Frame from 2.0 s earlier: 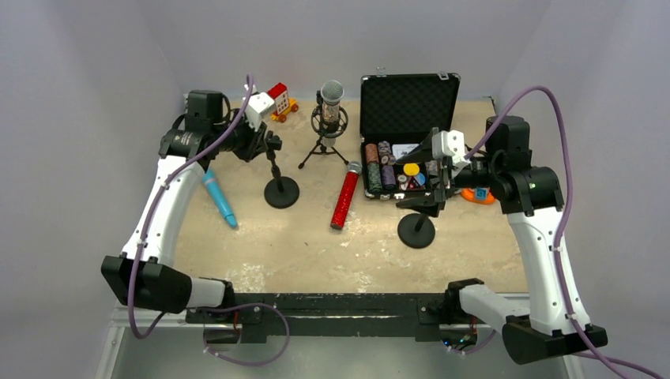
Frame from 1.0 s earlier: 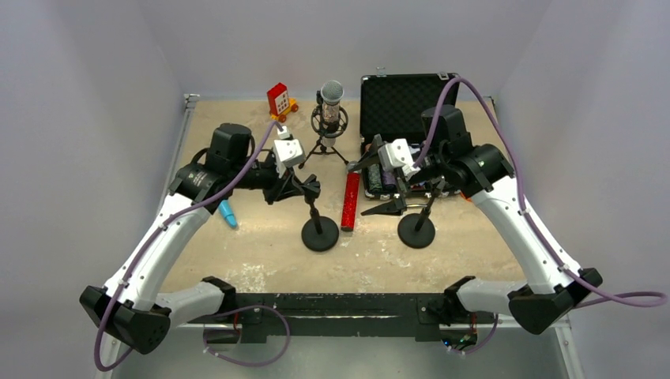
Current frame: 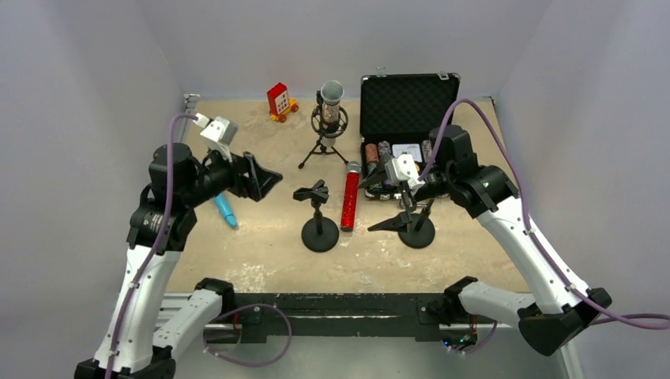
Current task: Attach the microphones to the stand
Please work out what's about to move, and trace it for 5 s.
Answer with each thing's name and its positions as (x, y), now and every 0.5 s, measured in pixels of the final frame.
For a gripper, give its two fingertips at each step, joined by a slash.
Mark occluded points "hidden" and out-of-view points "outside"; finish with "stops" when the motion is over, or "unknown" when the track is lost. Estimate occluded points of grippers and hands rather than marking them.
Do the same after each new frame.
blue microphone: (218, 196) (218, 196) (218, 196) (218, 196) (218, 196) (219, 195) (219, 175) (230, 146) (261, 104) (296, 104) (304, 118)
robot's left gripper: (258, 163)/(281, 174) (218, 184)/(242, 173) (210, 189)/(221, 183) (212, 196)/(224, 190) (214, 205)/(227, 198) (215, 204)/(229, 196) (221, 199)/(226, 195) (224, 155)/(231, 152) (268, 118)/(274, 121) (306, 123)/(311, 127) (293, 123)/(308, 137)
robot's right gripper: (368, 228)/(358, 189) (371, 231)/(361, 192) (372, 236)/(361, 198) (372, 236)/(361, 198) (374, 236)/(362, 197) (378, 236)/(367, 196) (385, 231)/(375, 188) (370, 213)/(357, 172) (321, 169)/(315, 131) (313, 165)/(312, 138) (314, 169)/(313, 160)

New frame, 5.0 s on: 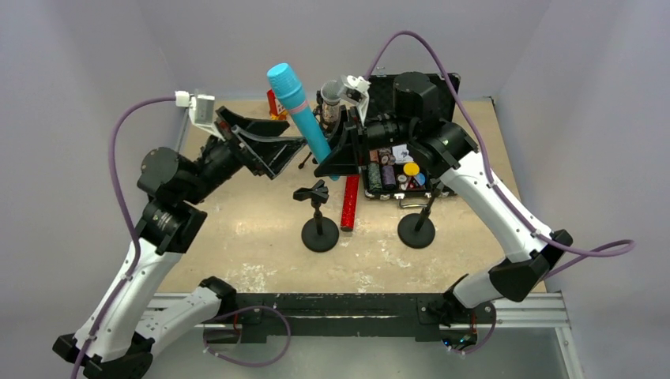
blue microphone: (305, 119) (305, 128) (295, 140) (244, 187) (265, 204) (284, 186) (296, 176) (305, 178) stops
robot's left gripper: (289, 123)/(305, 137) (308, 115)/(317, 133) (313, 125)/(316, 133) (258, 178)/(265, 192) (271, 198)/(277, 211) (289, 180)/(295, 192) (302, 170)/(307, 182) (311, 174)/(315, 186) (310, 174)/(315, 185) (294, 170)/(310, 196) (284, 179)/(299, 213)
robot's right gripper: (314, 171)/(313, 161) (317, 183)/(313, 173) (317, 190)/(311, 171) (344, 200)/(331, 160) (321, 205)/(311, 171) (318, 212)/(310, 185) (316, 202)/(313, 193) (317, 204)/(314, 193) (318, 210)/(312, 191) (320, 215)/(311, 186) (341, 211)/(330, 178)

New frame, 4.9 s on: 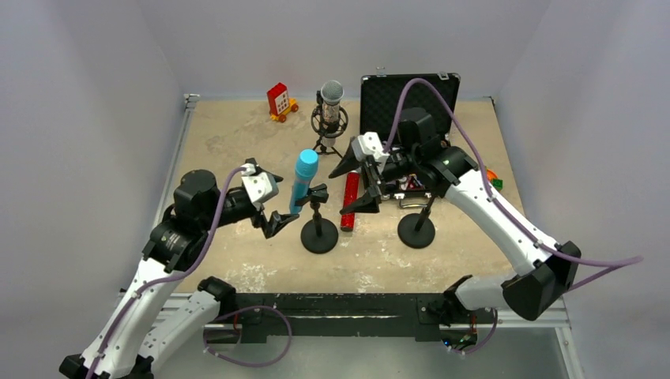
blue microphone: (304, 180) (304, 180) (301, 178) (261, 136) (253, 80) (255, 90) (244, 103) stops
black round-base microphone stand: (317, 220) (317, 220) (315, 218) (267, 183) (263, 130) (266, 141) (262, 145) stops
robot's left gripper: (284, 179)/(299, 213) (301, 180)/(310, 209) (304, 185)/(309, 200) (255, 142)/(268, 150) (250, 88)/(264, 93) (253, 99)/(266, 102) (230, 106)/(261, 111) (214, 146)/(248, 144) (294, 204)/(320, 211) (329, 204)/(347, 207) (342, 210)/(353, 212)
robot's right gripper: (340, 211)/(330, 178) (357, 224)/(345, 189) (360, 223)/(349, 189) (369, 216)/(361, 180) (374, 212)/(367, 176) (376, 210)/(370, 174) (379, 211)/(375, 174) (389, 202)/(390, 163) (399, 188)/(415, 155) (404, 183)/(421, 154) (404, 181)/(421, 152)

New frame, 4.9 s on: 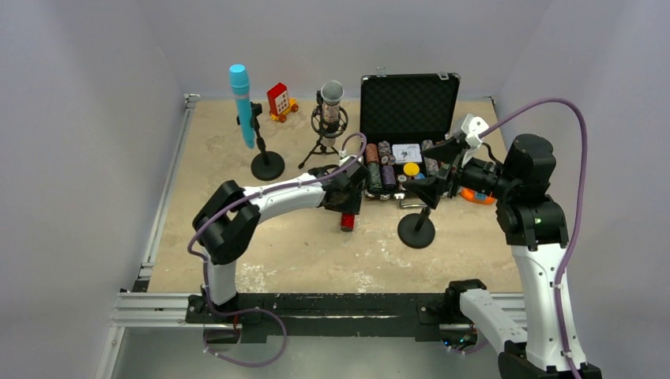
red glitter microphone: (351, 196) (351, 196) (341, 196) (342, 189) (370, 167) (398, 146) (416, 144) (424, 148) (447, 140) (490, 123) (505, 121)
robot's left gripper: (340, 208)/(355, 210) (342, 210)/(354, 212) (337, 215)/(349, 218) (328, 215)/(339, 220) (347, 193)/(354, 203) (383, 169)/(388, 181) (405, 174)/(409, 186) (411, 178)/(415, 189) (388, 174)/(398, 203) (408, 172)/(413, 208) (430, 162)/(438, 198)
robot's right gripper: (404, 181)/(422, 152) (403, 182)/(420, 154) (404, 183)/(420, 154) (404, 186)/(418, 155) (408, 192)/(419, 157) (407, 172)/(413, 143) (408, 150)/(411, 131) (408, 151)/(408, 138) (428, 142)/(434, 131) (477, 108)/(494, 98) (496, 116)/(513, 112)

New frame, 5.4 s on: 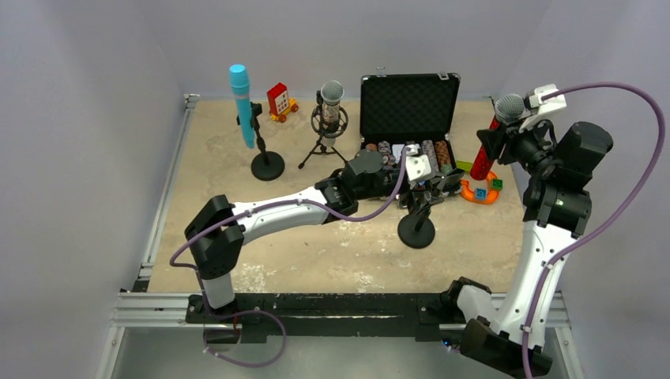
red glitter microphone: (495, 135) (483, 145) (473, 153) (461, 156) (457, 158) (456, 159) (455, 159) (404, 157) (314, 143) (237, 123) (202, 104)
black round-base microphone stand: (424, 214) (424, 213) (425, 213) (424, 213) (421, 213) (421, 213) (420, 213) (377, 213) (311, 202) (256, 187) (231, 171)
robot's left gripper: (434, 166)/(444, 199) (440, 170)/(446, 185) (441, 174)/(446, 183) (438, 173)/(444, 184) (422, 167)/(438, 197) (416, 192)/(427, 215) (432, 187)/(438, 197) (413, 196)/(414, 198) (311, 186)/(313, 187) (247, 168)/(249, 168) (213, 150)/(215, 150)
robot's right gripper: (482, 131)/(497, 127) (469, 143)/(482, 137) (457, 153)/(469, 145) (444, 156)/(454, 147) (434, 170)/(456, 149) (444, 169)/(470, 149) (451, 169)/(478, 151) (451, 169)/(477, 151) (449, 172)/(473, 152) (445, 178)/(466, 159) (444, 180)/(464, 160)

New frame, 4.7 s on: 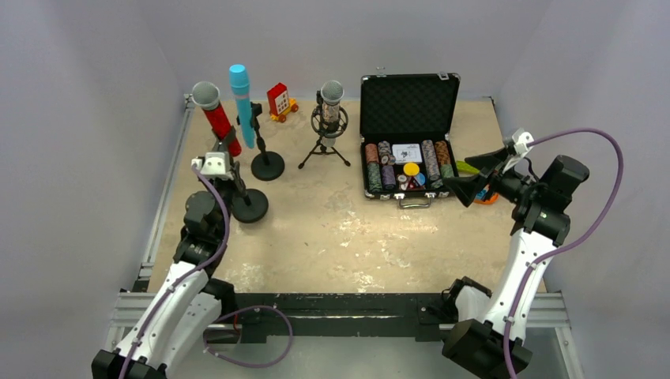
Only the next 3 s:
red glitter microphone: (216, 116) (192, 95) (184, 85) (182, 88) (184, 92) stops
black round-base microphone stand: (241, 182) (224, 164) (216, 153) stops
robot's left gripper: (233, 160)/(235, 161) (211, 142)/(213, 142) (203, 130)/(205, 130) (190, 136)/(215, 131) (175, 161)/(205, 147) (212, 173)/(240, 169) (216, 188)/(246, 192)
robot's right gripper: (444, 179)/(465, 159) (444, 180)/(464, 160) (444, 180)/(464, 160) (444, 180)/(464, 160) (443, 183)/(464, 162) (447, 181)/(476, 162) (470, 161)/(508, 157)

